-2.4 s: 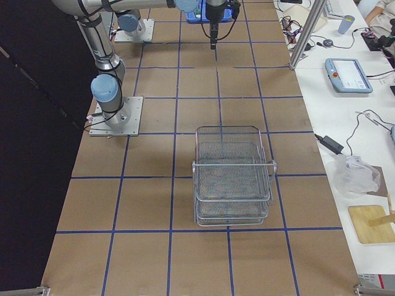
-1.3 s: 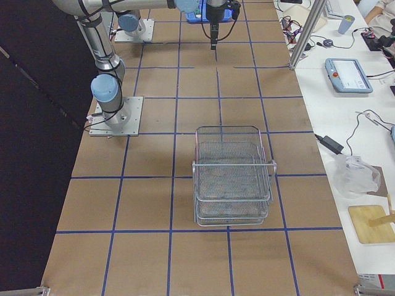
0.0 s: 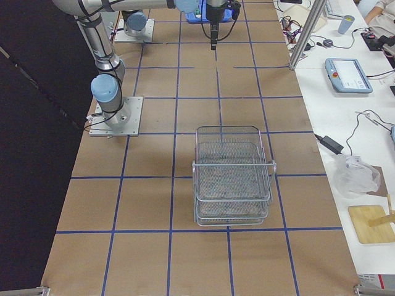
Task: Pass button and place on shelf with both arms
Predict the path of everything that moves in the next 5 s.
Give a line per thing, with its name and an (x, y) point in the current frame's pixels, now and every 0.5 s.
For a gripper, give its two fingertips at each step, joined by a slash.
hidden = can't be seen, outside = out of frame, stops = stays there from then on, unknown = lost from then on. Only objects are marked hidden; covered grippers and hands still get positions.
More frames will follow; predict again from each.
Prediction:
robot's left gripper: outside outside outside outside (209, 6)/(220, 5) (208, 11)/(220, 9) (208, 13)/(219, 11) (208, 14)/(218, 13) (210, 14)/(215, 14) (211, 9)/(216, 9) (218, 7)/(224, 6)

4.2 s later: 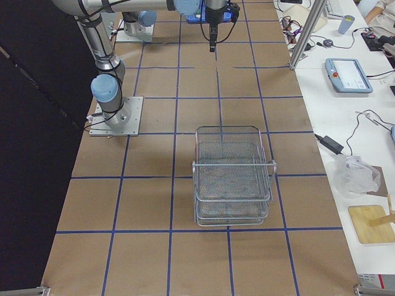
robot's left gripper: (210, 13)/(215, 12) (213, 7)/(218, 7) (220, 8)/(226, 8) (218, 13)/(224, 13) (214, 19)/(221, 19) (211, 26)/(218, 26) (207, 29)/(214, 30) (209, 29)/(216, 29) (209, 29)/(216, 29) stops
robot's right gripper: (213, 40)/(212, 52) (214, 36)/(215, 48) (209, 33)/(220, 44) (207, 43)/(225, 49) (212, 50)/(230, 51) (210, 46)/(229, 45) (200, 37)/(218, 37) (196, 32)/(214, 34) (199, 30)/(217, 32) stops

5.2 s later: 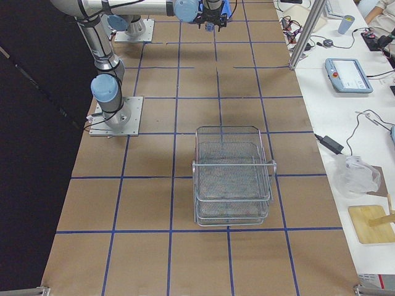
blue push button with red cap: (209, 27) (209, 26) (210, 25) (210, 25) (213, 31) (223, 49) (232, 69) (235, 105) (233, 127) (229, 143) (228, 142)
robot's left gripper: (208, 26)/(215, 26) (207, 25)/(215, 25) (208, 25)/(215, 24) (208, 24)/(216, 23) (201, 20)/(218, 20) (208, 20)/(223, 18) (218, 11)/(234, 7) (213, 0)/(226, 1) outside outside outside
robot's right gripper: (201, 28)/(218, 31) (205, 28)/(215, 30) (206, 28)/(214, 29) (206, 28)/(214, 29) (208, 28)/(215, 29) (217, 39)/(225, 40) (229, 72)/(237, 73) (232, 108)/(241, 109) (229, 133)/(238, 134) (223, 143)/(234, 144) (218, 117)/(239, 122)

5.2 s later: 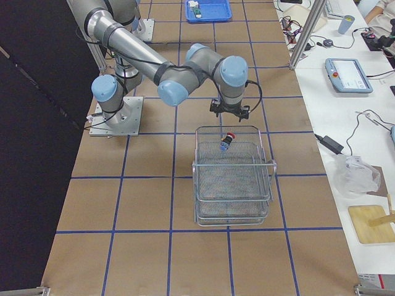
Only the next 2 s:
robot's right gripper: (220, 101)/(240, 106) (220, 54)/(237, 60) (215, 33)/(228, 41) (213, 38)/(220, 49) (218, 39)/(221, 51)

